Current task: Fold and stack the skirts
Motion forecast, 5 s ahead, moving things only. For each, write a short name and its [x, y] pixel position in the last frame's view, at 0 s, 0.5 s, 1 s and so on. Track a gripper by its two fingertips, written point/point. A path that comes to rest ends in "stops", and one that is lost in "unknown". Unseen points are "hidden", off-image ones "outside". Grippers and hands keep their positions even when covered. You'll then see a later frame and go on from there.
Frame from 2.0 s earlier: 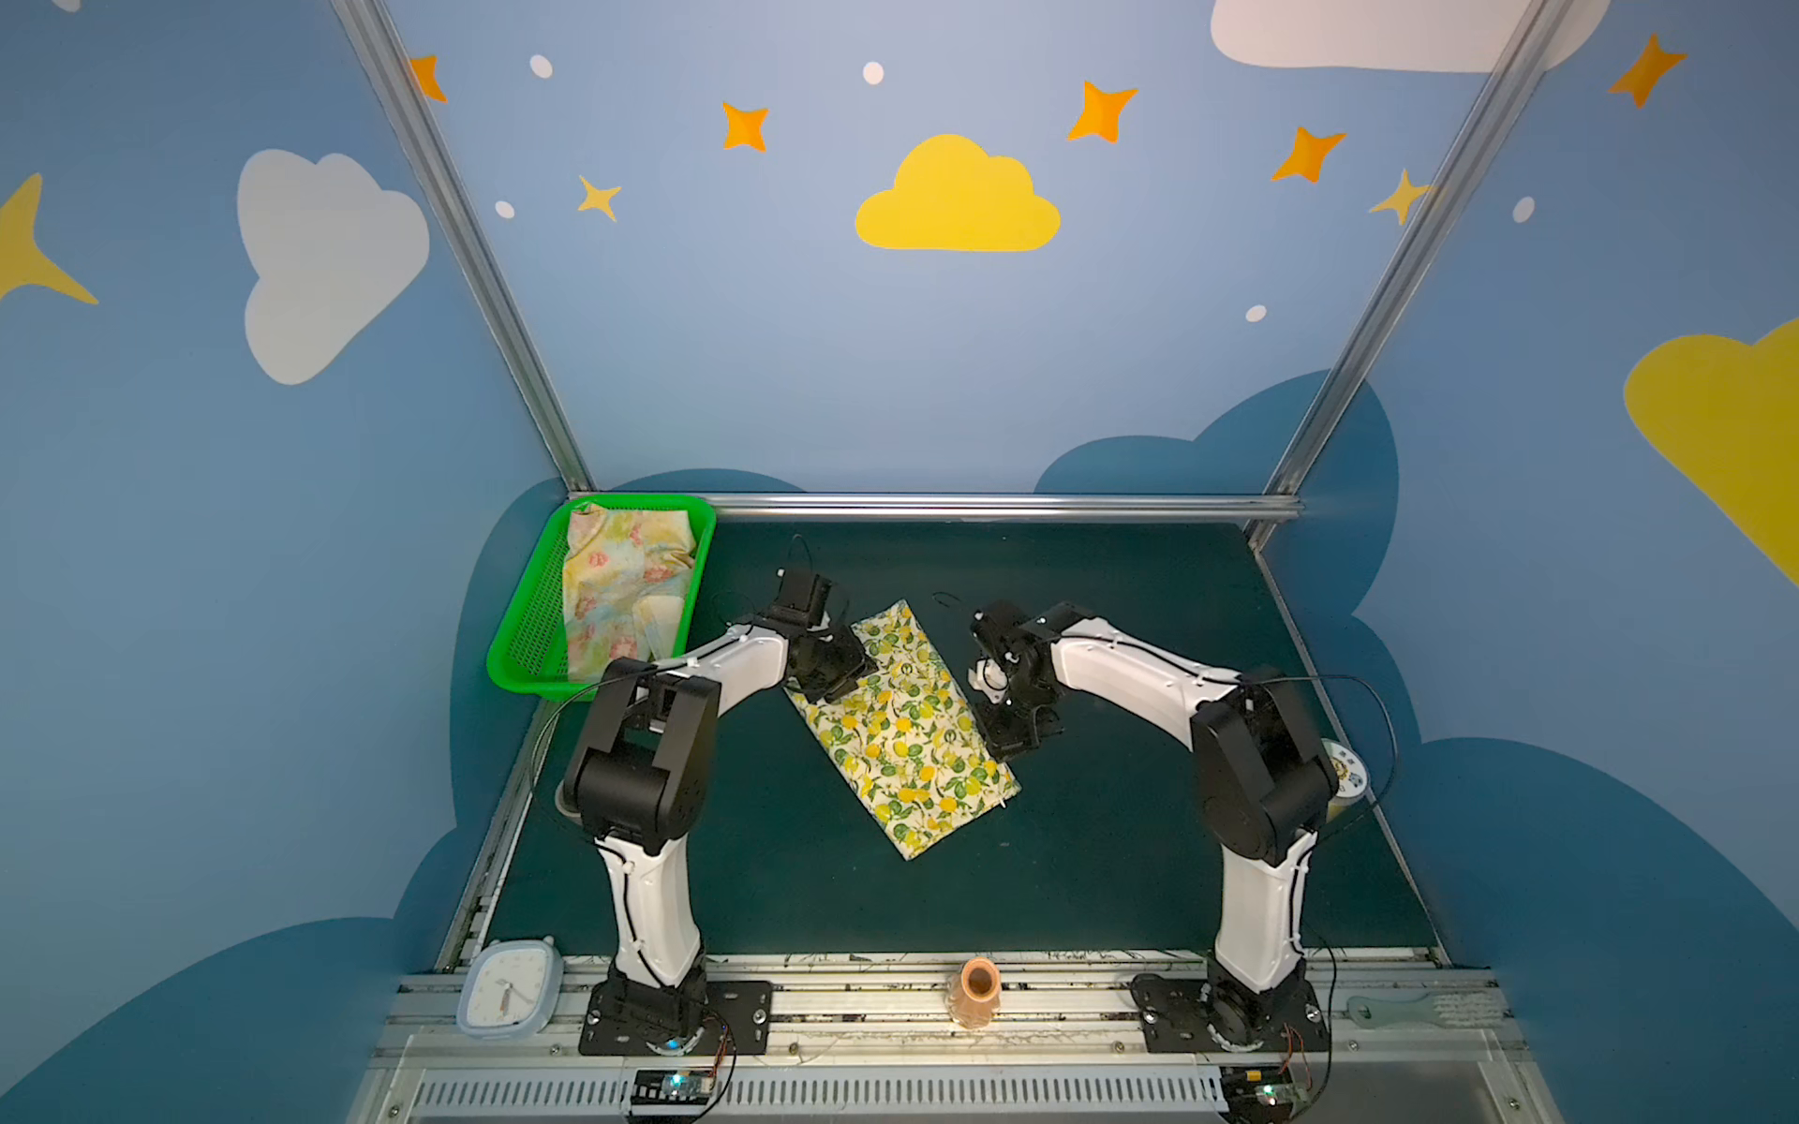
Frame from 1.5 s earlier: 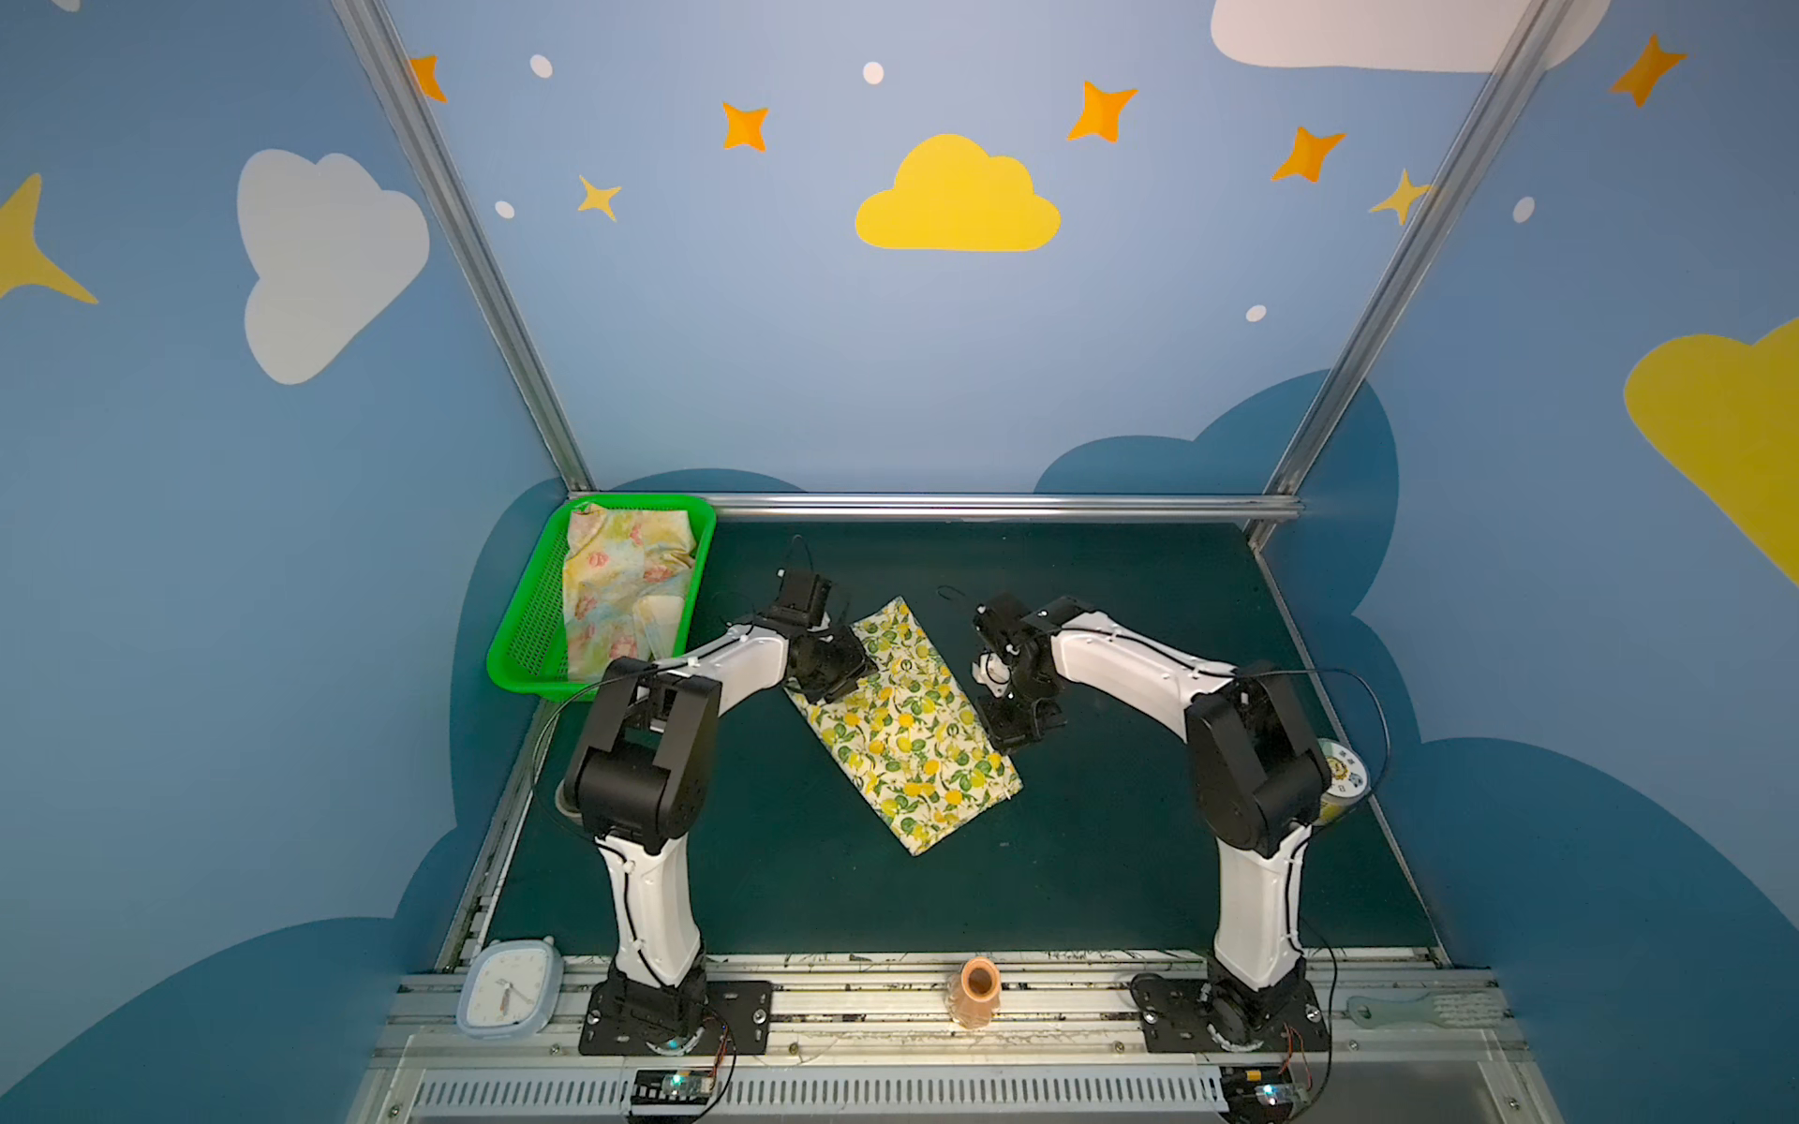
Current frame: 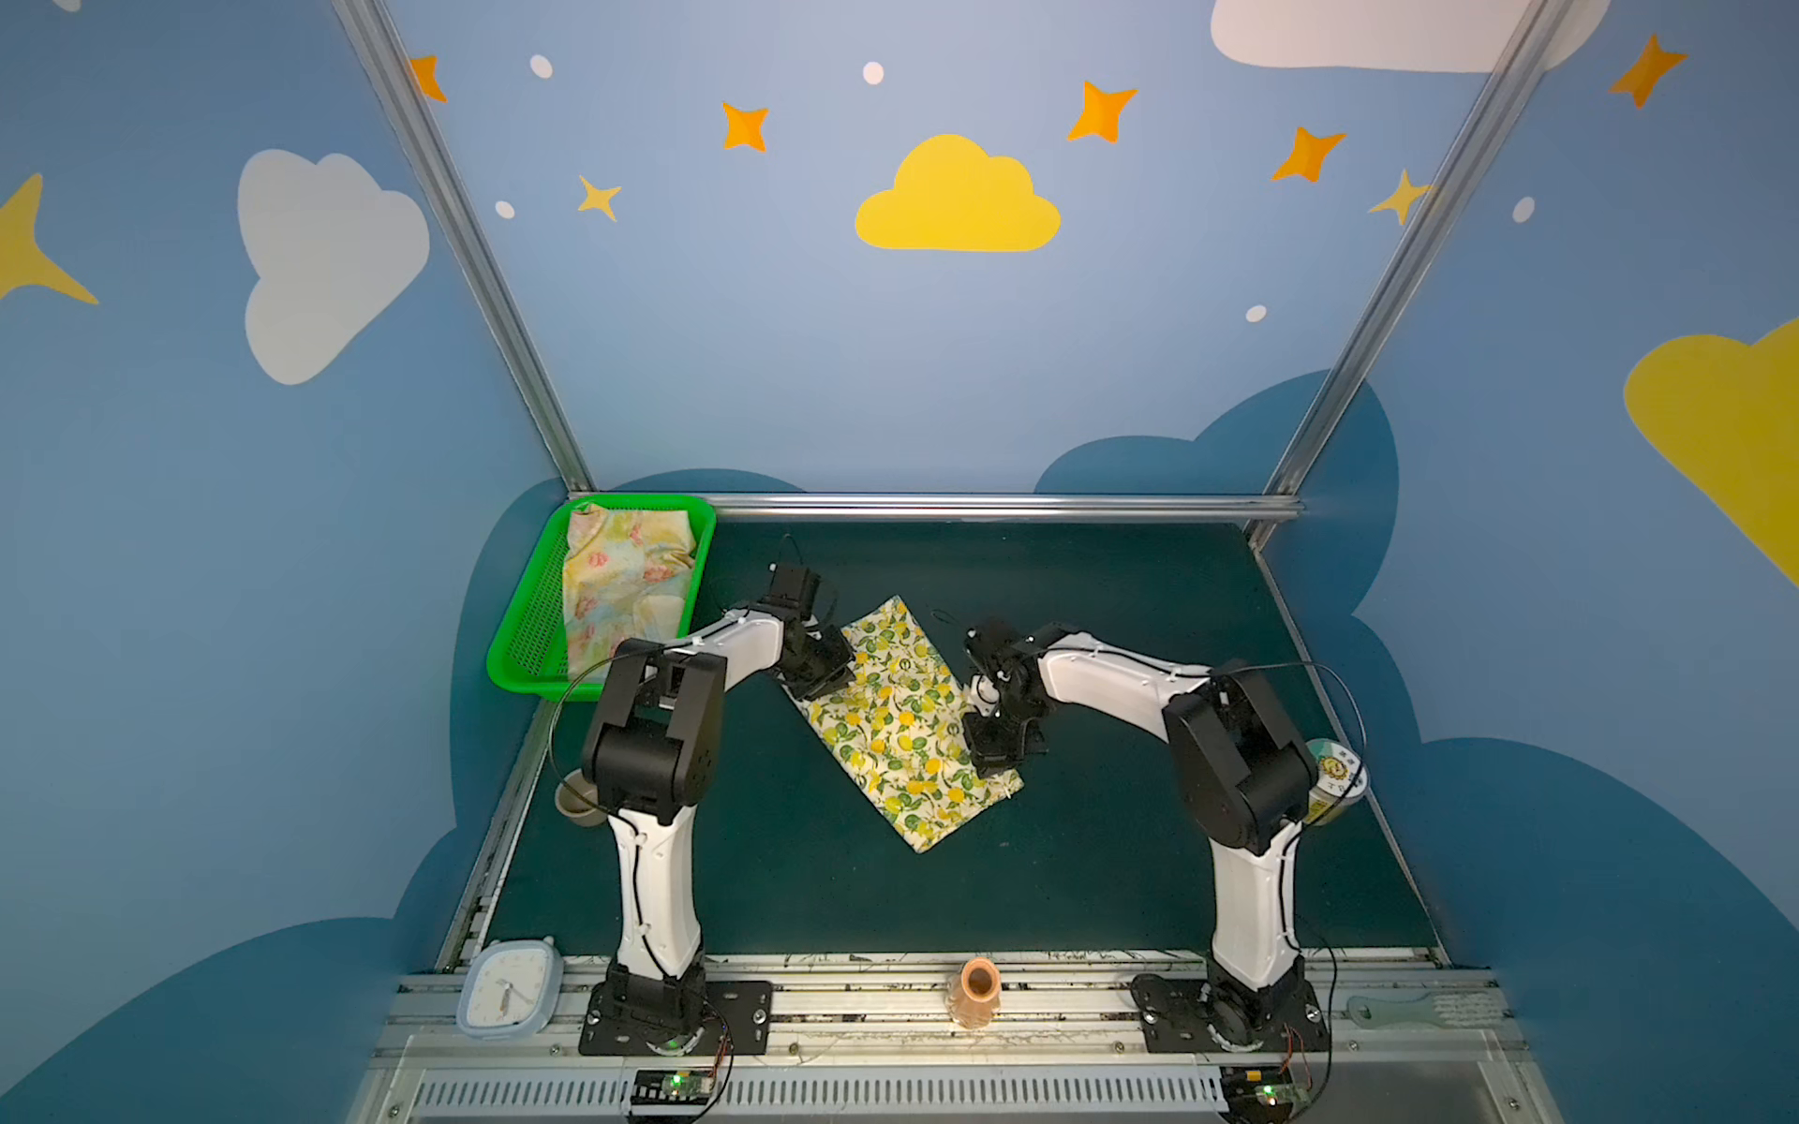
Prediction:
robot's left gripper: [846, 682]/[852, 678] [849, 685]/[852, 681] [851, 680]/[855, 676] [834, 683]/[837, 680] [831, 703]/[831, 703] [829, 753]/[829, 752] [844, 733]/[846, 732] [917, 707]/[918, 706] [951, 702]/[952, 701] [957, 714]/[957, 714] [958, 715]/[959, 715]
robot's right gripper: [986, 782]/[986, 782] [1003, 734]/[1004, 734] [1027, 705]/[1027, 705] [998, 755]/[998, 755] [1001, 762]/[1002, 762] [1022, 739]/[1022, 739] [1025, 742]/[1025, 742] [1028, 761]/[1028, 761] [1042, 715]/[1060, 726] [1027, 721]/[1043, 733] [1020, 720]/[1034, 732]

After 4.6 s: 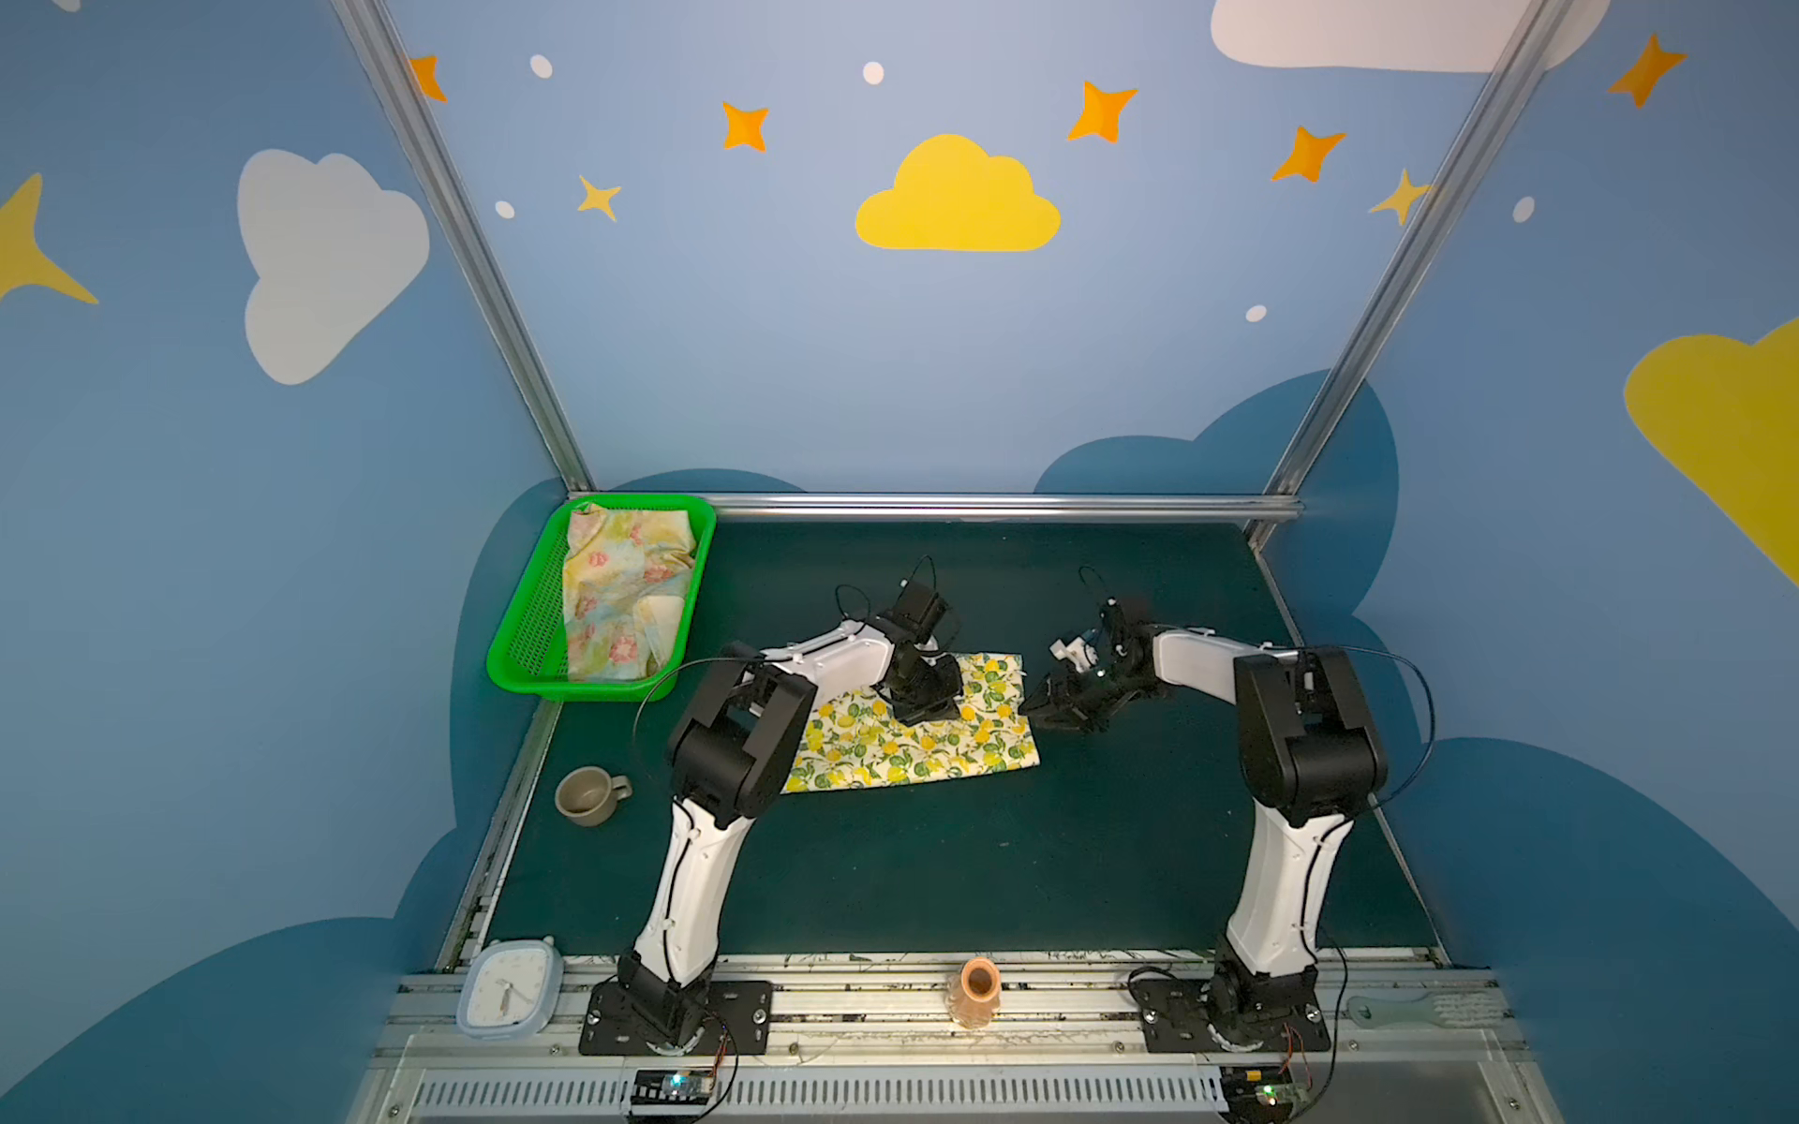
lemon print skirt: [902, 719] [902, 719] [902, 719] [911, 721] [926, 724] [941, 727] [949, 730] [975, 724] stops
robot's left gripper: [957, 714]/[957, 714] [958, 716]/[959, 715] [959, 715]/[960, 715] [960, 716]/[961, 716] [953, 711]/[954, 711] [918, 701]/[918, 701] [945, 720]/[945, 720] [937, 726]/[937, 725] [979, 778]/[979, 778] [984, 767]/[984, 767] [925, 743]/[926, 743]
robot's right gripper: [1025, 720]/[1040, 732] [1019, 720]/[1033, 732] [999, 719]/[1013, 729] [991, 718]/[1001, 725] [997, 717]/[998, 718] [1030, 714]/[1031, 714] [1039, 715]/[1039, 715] [1053, 691]/[1054, 690] [1045, 693]/[1046, 693] [1052, 699]/[1053, 699] [1051, 680]/[1052, 680]

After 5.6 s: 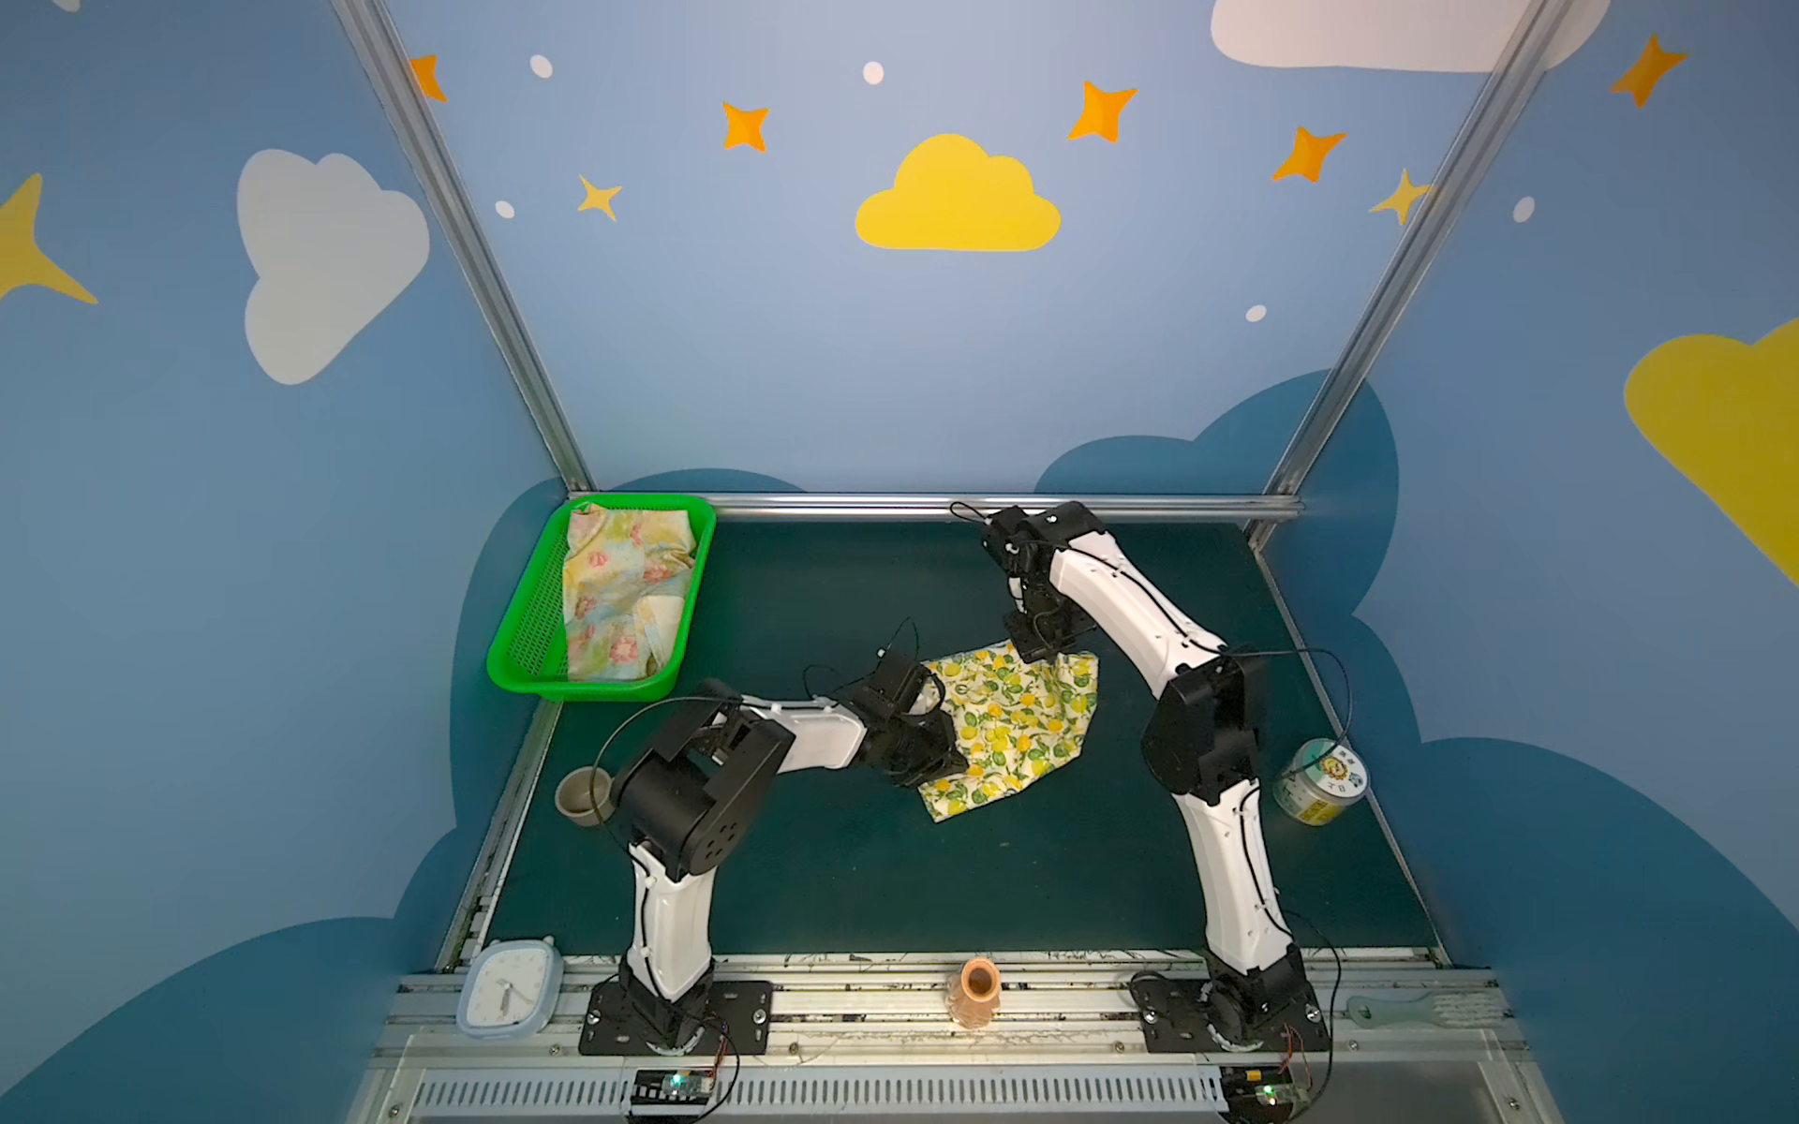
robot's right gripper: [1049, 670]/[1050, 670] [1025, 692]/[1026, 691] [1005, 708]/[1006, 708] [997, 720]/[998, 720] [995, 719]/[996, 719] [990, 725]/[991, 726] [982, 735]/[983, 735] [978, 733]/[978, 733] stops

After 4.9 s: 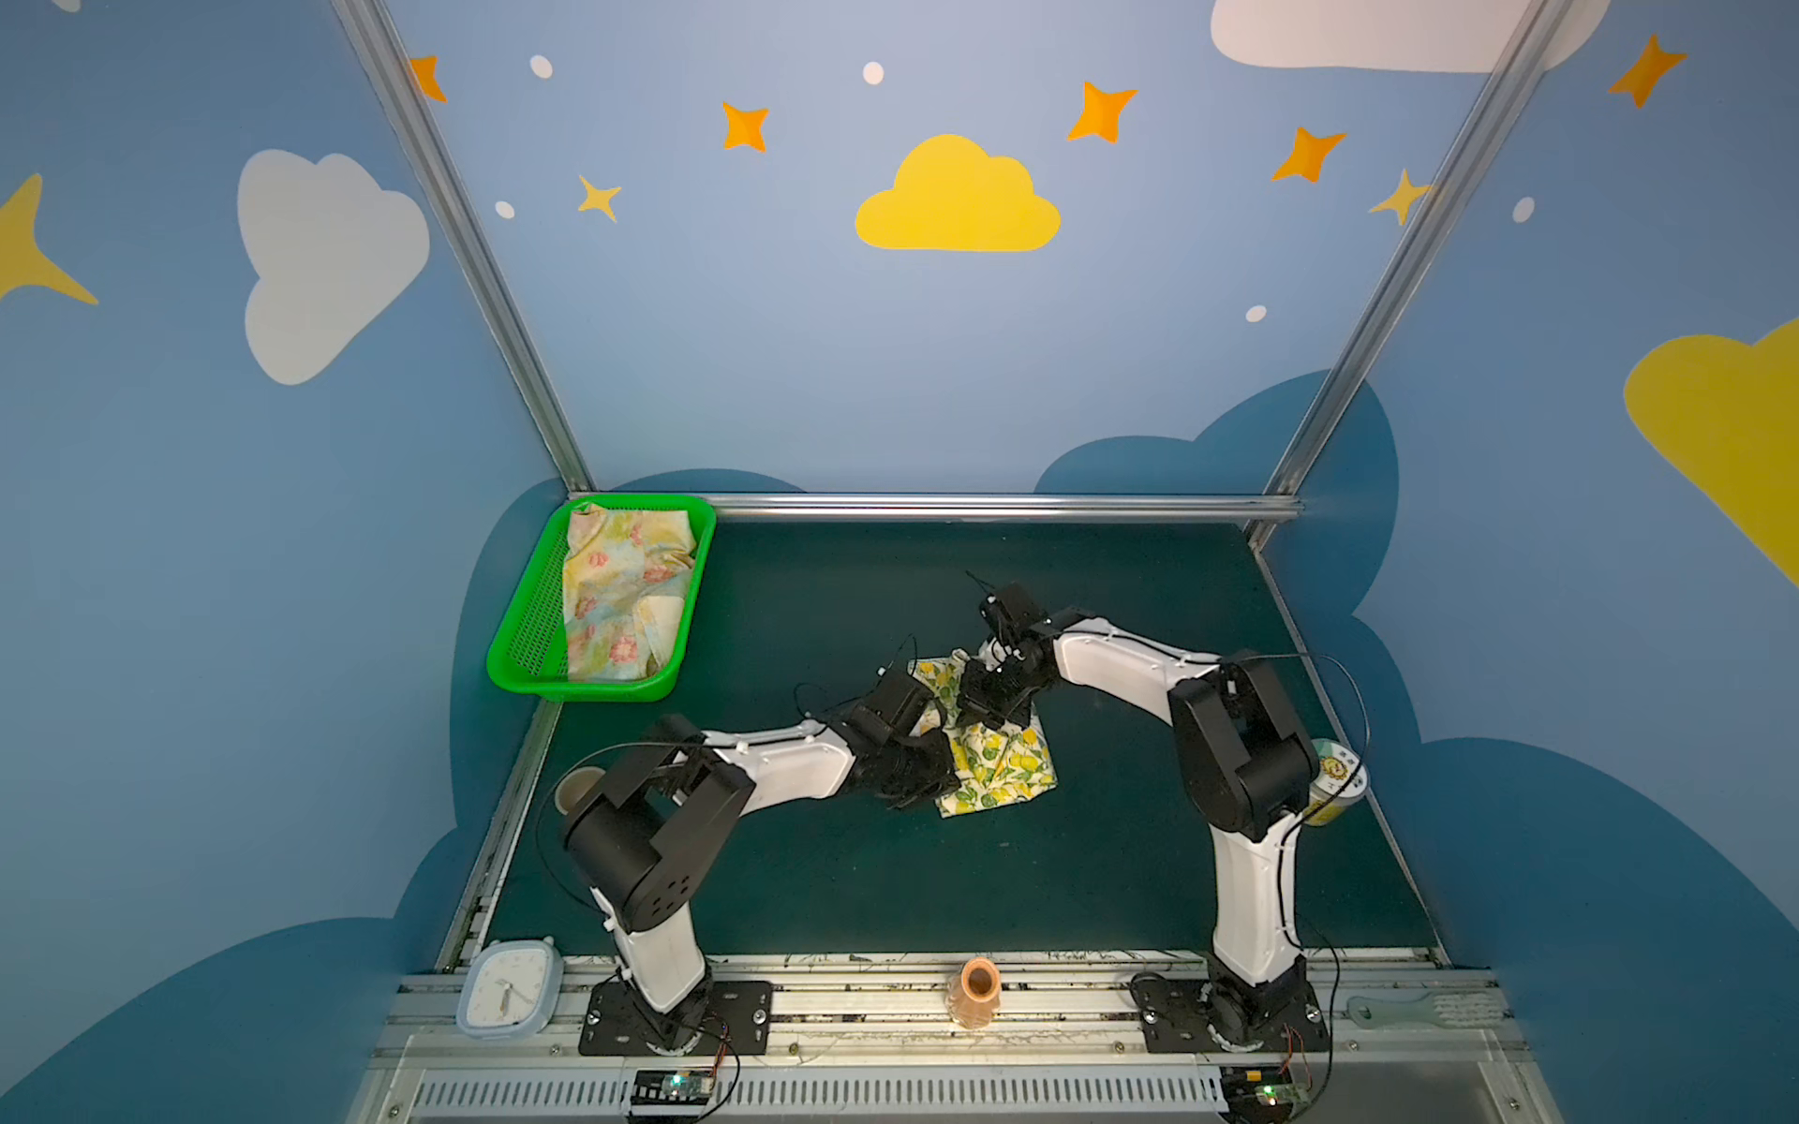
robot's left gripper: [957, 786]/[958, 786] [939, 784]/[940, 784] [940, 787]/[941, 786] [917, 758]/[917, 758] [892, 755]/[893, 754] [886, 756]/[886, 755] [917, 702]/[918, 701] [932, 685]/[932, 685] [930, 683]/[930, 682] [930, 676]/[931, 676] [943, 669]/[943, 668]
robot's right gripper: [965, 733]/[965, 733] [972, 734]/[973, 734] [976, 734]/[976, 735] [958, 732]/[982, 741] [945, 724]/[978, 737] [940, 705]/[974, 720] [960, 743]/[960, 743] [956, 774]/[956, 774] [951, 783]/[951, 783] [950, 797]/[950, 797] [1011, 728]/[1011, 728]

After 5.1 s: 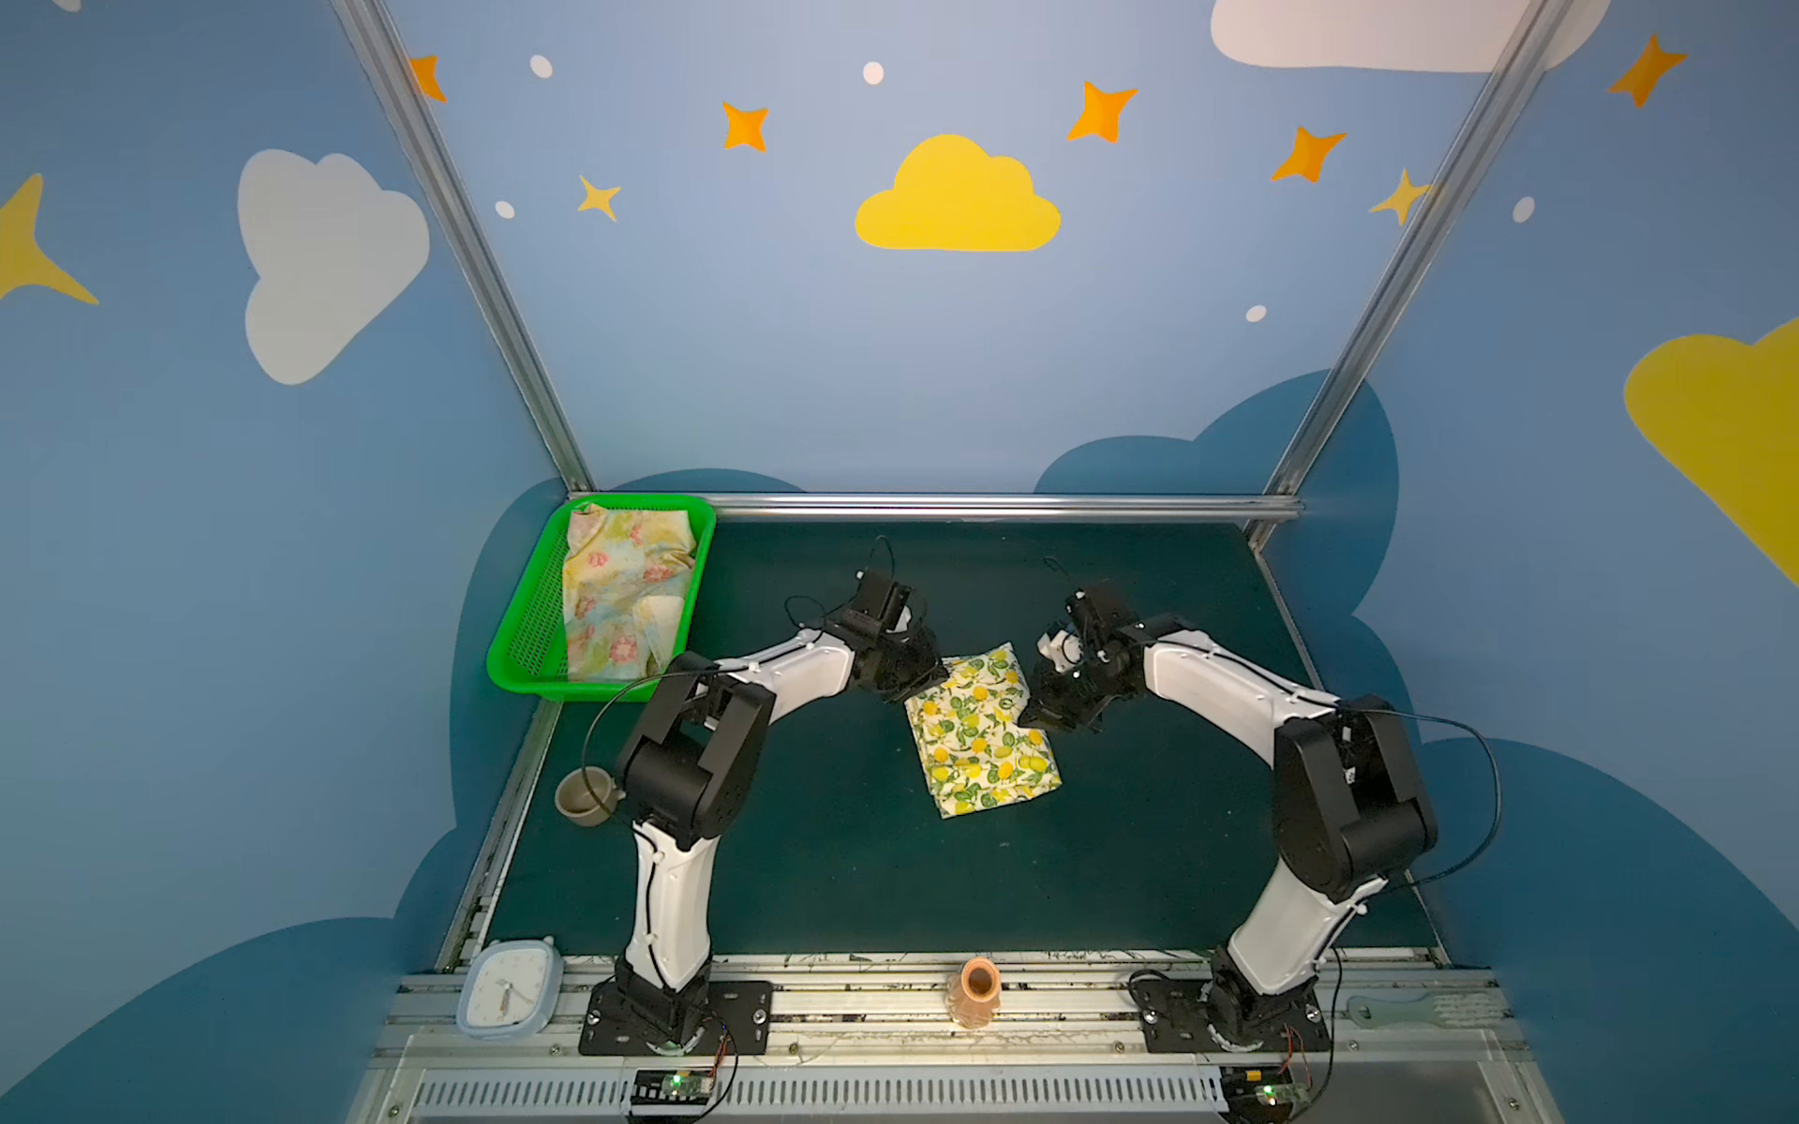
lemon print skirt: [981, 733] [964, 732] [951, 730] stops
robot's left gripper: [946, 675]/[946, 675] [958, 685]/[959, 685] [949, 657]/[949, 657] [957, 704]/[957, 703] [937, 761]/[938, 761] [904, 721]/[905, 721] [903, 701]/[904, 700] [908, 755]/[909, 755] [914, 738]/[915, 738] stops
robot's right gripper: [1021, 730]/[1021, 730] [1033, 774]/[1033, 774] [974, 784]/[974, 784] [1005, 683]/[1005, 683] [1020, 725]/[1020, 725] [1012, 773]/[1012, 773] [989, 725]/[989, 725] [1002, 738]/[1002, 738] [1002, 733]/[1036, 744] [1003, 735]/[1020, 740] [1010, 735]/[1010, 735]

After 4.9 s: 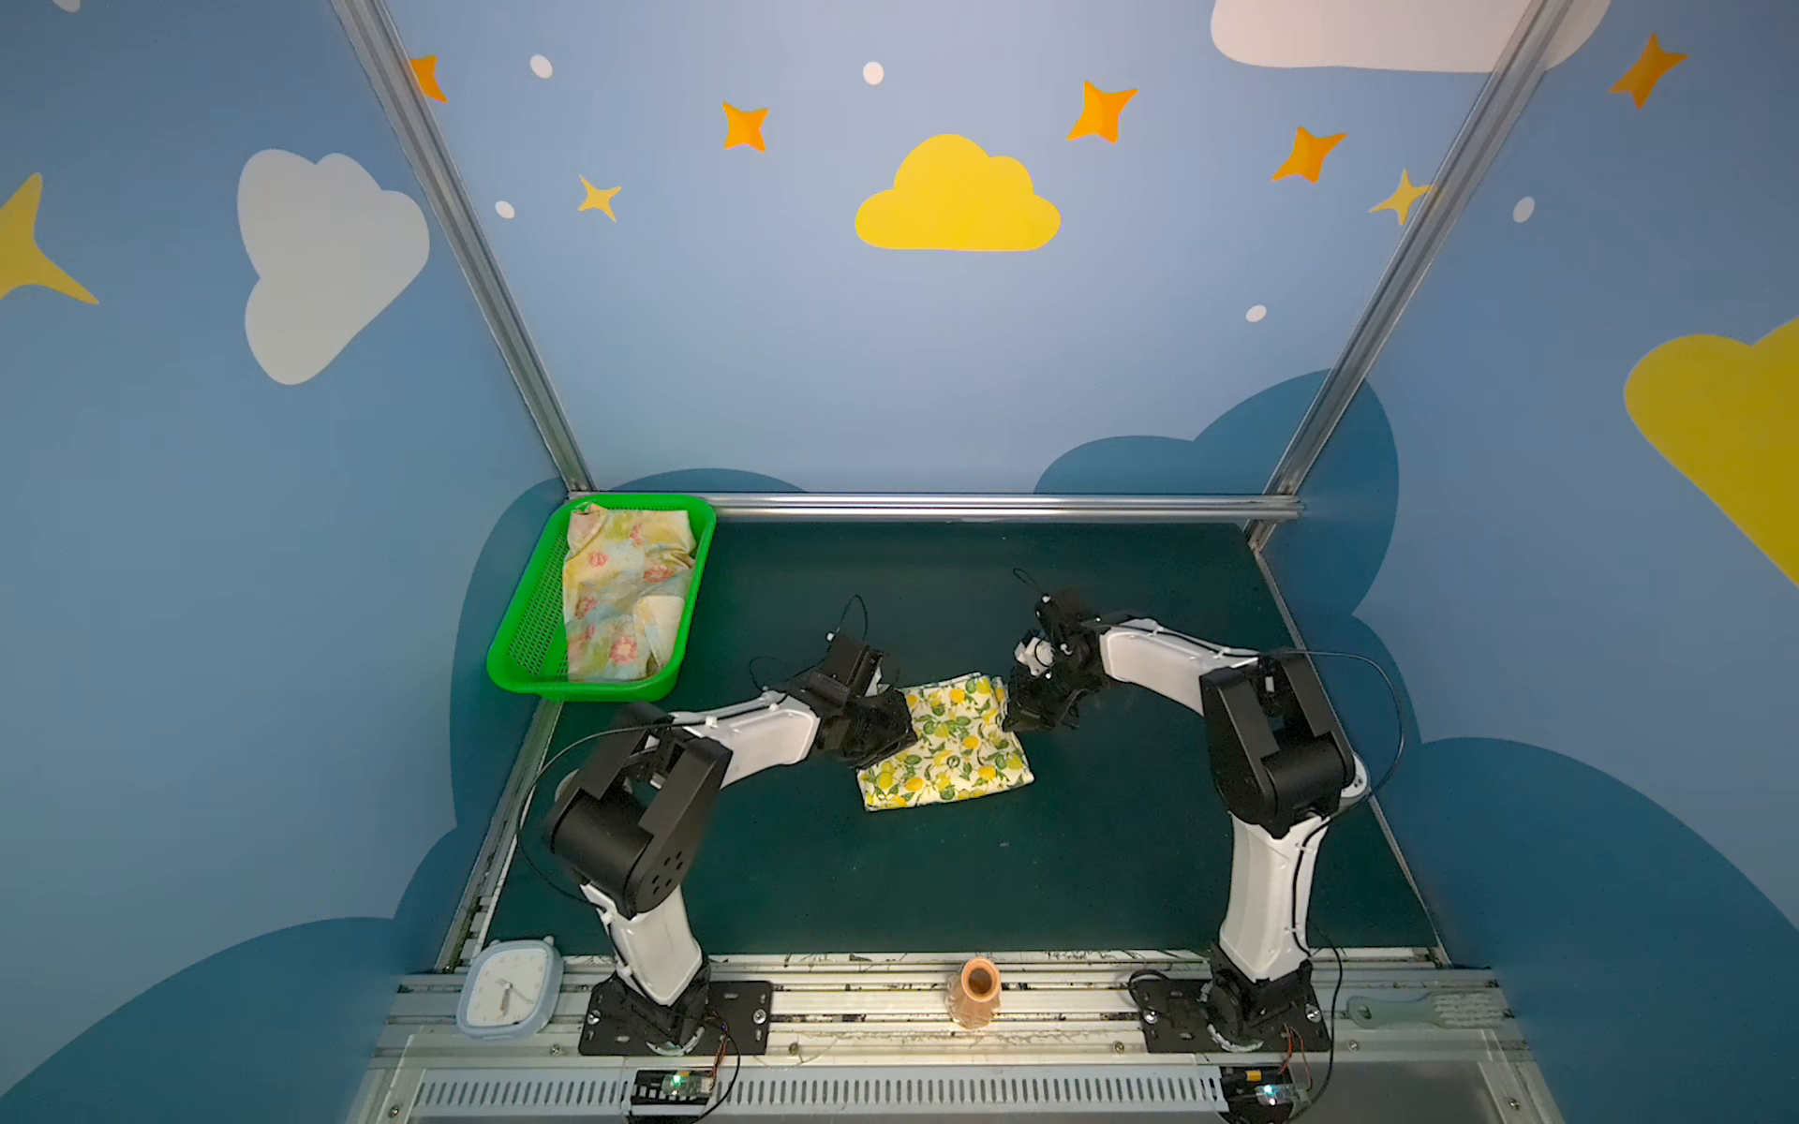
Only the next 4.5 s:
lemon print skirt: [939, 742] [984, 714] [1068, 680] [1116, 660] [1139, 650] [1145, 647] stops
robot's left gripper: [914, 740]/[915, 739] [888, 713]/[888, 713] [866, 715]/[870, 712] [841, 717]/[860, 702] [840, 706]/[859, 691] [834, 703]/[857, 684] [707, 613]/[747, 573] [618, 642]/[646, 604] [626, 631]/[654, 594] [639, 604]/[659, 578]
robot's right gripper: [1009, 736]/[1009, 736] [1050, 694]/[1050, 694] [1135, 668]/[1135, 668] [1192, 640]/[1192, 640] [1215, 638]/[1215, 638] [1215, 611]/[1228, 622] [1170, 548]/[1191, 559] [1042, 613]/[1064, 620] [1017, 602]/[1038, 609] [1016, 615]/[1037, 621]

